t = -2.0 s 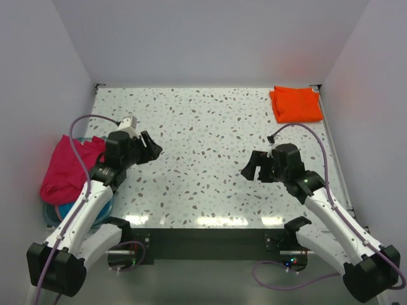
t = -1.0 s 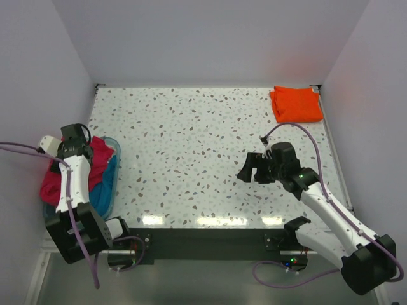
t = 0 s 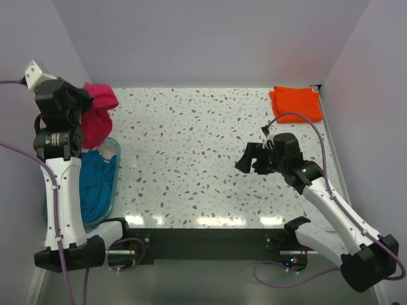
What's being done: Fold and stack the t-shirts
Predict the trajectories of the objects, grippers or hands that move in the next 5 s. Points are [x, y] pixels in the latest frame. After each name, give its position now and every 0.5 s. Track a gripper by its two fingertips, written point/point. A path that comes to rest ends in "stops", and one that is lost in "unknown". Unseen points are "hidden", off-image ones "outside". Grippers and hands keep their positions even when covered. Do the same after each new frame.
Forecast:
crimson t-shirt: [90, 117] [160, 142] [203, 158] [203, 158] [203, 158] [205, 157] [212, 151] [209, 132] [205, 102] [280, 134] [272, 134]
robot's left gripper: [84, 90]/[84, 90] [163, 81]/[171, 79] [172, 137]/[180, 135] [173, 150]/[180, 149] [168, 159]/[174, 157] [174, 158]/[184, 156] [186, 156]/[189, 155] [185, 121]/[185, 121] [187, 74]/[188, 74] [181, 133]/[192, 132] [218, 147]/[229, 150]
robot's right gripper: [236, 165]/[252, 165] [241, 149]/[258, 149] [229, 158]/[244, 158] [204, 164]/[217, 161] [186, 158]/[196, 155] [204, 140]/[204, 140] [219, 118]/[219, 118] [233, 94]/[233, 94] [262, 74]/[262, 74] [282, 75]/[282, 75] [274, 74]/[274, 74]

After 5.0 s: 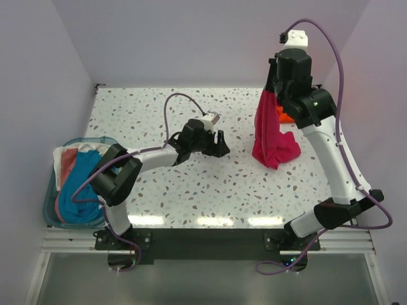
crimson t-shirt: [272, 134] [246, 108] [254, 121] [247, 110] [229, 82] [219, 73] [211, 131] [210, 137] stops
robot's left gripper: [218, 147]/[229, 150] [215, 147]/[227, 151] [215, 145]/[215, 145] [171, 100]/[171, 100] [156, 62]/[156, 62] [140, 45]/[140, 45] [148, 132]/[159, 127] [158, 178]/[164, 174] [163, 189]/[171, 184] [151, 173]/[151, 173] [136, 172]/[136, 172]
robot's right gripper: [274, 74]/[274, 74] [277, 52]/[277, 52] [283, 55]/[283, 55] [303, 62]/[303, 62] [291, 45]/[291, 45] [304, 47]/[304, 47] [265, 141]/[280, 143] [266, 153]/[279, 157] [267, 152]/[281, 156] [273, 157]/[286, 163] [266, 177]/[275, 182]

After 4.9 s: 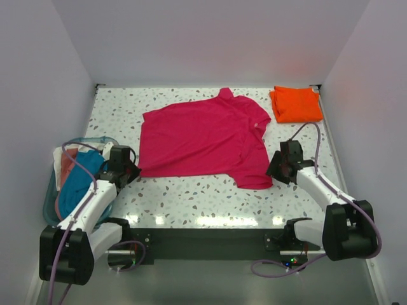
crimson t-shirt: [209, 139] [209, 139] [209, 130] [222, 145] [204, 83] [206, 90] [209, 121] [209, 137] [209, 132] stops
robot's left gripper: [136, 172]/[136, 172] [137, 171]/[137, 171] [135, 155]/[135, 155] [129, 120]/[129, 120] [139, 24]/[139, 24] [115, 29]/[115, 29] [140, 143]/[140, 143] [139, 165]/[139, 165] [140, 150]/[140, 150] [140, 144]/[140, 144] [137, 147]/[141, 143]
robot's right gripper: [267, 173]/[276, 178] [268, 184]/[268, 184] [286, 147]/[286, 147] [289, 108]/[289, 108] [268, 30]/[268, 30] [293, 34]/[293, 34] [277, 153]/[277, 153] [273, 167]/[273, 167] [264, 129]/[264, 129] [261, 115]/[261, 115] [255, 110]/[255, 110]

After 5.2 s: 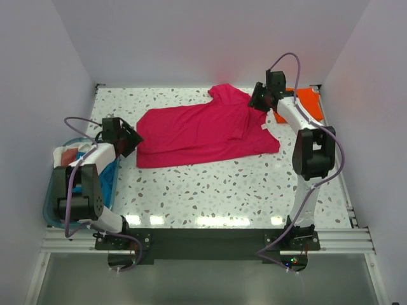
robot's left gripper: [134, 148]/[143, 139] [140, 151]/[145, 145] [143, 148]/[147, 144] [140, 143]/[145, 138] [141, 151]/[146, 146] [142, 154]/[146, 150] [144, 151]/[146, 149] [146, 145]/[146, 144] [146, 145]/[146, 145] [145, 145]/[145, 144] [141, 141]/[141, 141]
robot's right gripper: [249, 105]/[255, 107] [241, 126]/[250, 128] [237, 132]/[246, 134] [237, 135]/[245, 137] [236, 135]/[243, 136] [239, 131]/[239, 131] [236, 126]/[236, 126] [233, 120]/[233, 120] [227, 122]/[227, 122] [221, 121]/[222, 121] [220, 120]/[226, 120]

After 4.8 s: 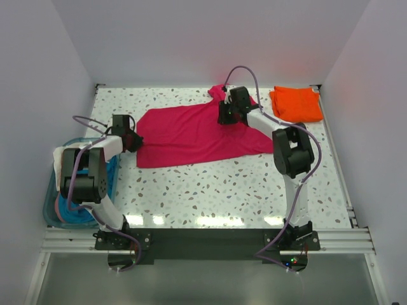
crimson t-shirt: [209, 130] [209, 130] [209, 130] [209, 130] [209, 130] [212, 136] [213, 158] stops
robot's left gripper: [142, 144]/[142, 144] [136, 143]/[144, 134] [136, 167]/[146, 156] [138, 171]/[147, 161] [142, 160]/[142, 160] [137, 158]/[137, 158] [131, 172]/[141, 162] [142, 129]/[148, 126] [147, 131]/[154, 128] [149, 131]/[154, 128] [152, 131]/[157, 129]
robot's right gripper: [218, 121]/[223, 121] [236, 121]/[247, 122] [266, 148]/[276, 152] [269, 149]/[278, 155] [274, 145]/[274, 145] [288, 147]/[288, 147] [285, 162]/[302, 176] [256, 110]/[269, 114] [243, 104]/[254, 105] [237, 110]/[239, 110] [242, 109]/[242, 109]

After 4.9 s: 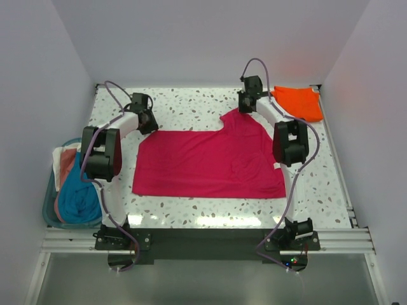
robot's left gripper: [151, 131]/[156, 129] [149, 131]/[156, 128] [150, 132]/[157, 130] [155, 132]/[155, 132] [163, 139]/[163, 139] [162, 143]/[171, 142] [157, 140]/[166, 139] [157, 146]/[164, 145] [161, 146]/[163, 146] [159, 143]/[159, 143] [147, 122]/[147, 122]
robot's right gripper: [241, 111]/[241, 111] [246, 97]/[246, 97] [246, 98]/[246, 98] [246, 100]/[246, 100] [246, 105]/[246, 105] [247, 106]/[247, 106] [247, 107]/[247, 107] [247, 108]/[247, 108] [247, 108]/[247, 108] [247, 108]/[247, 108] [250, 108]/[250, 108]

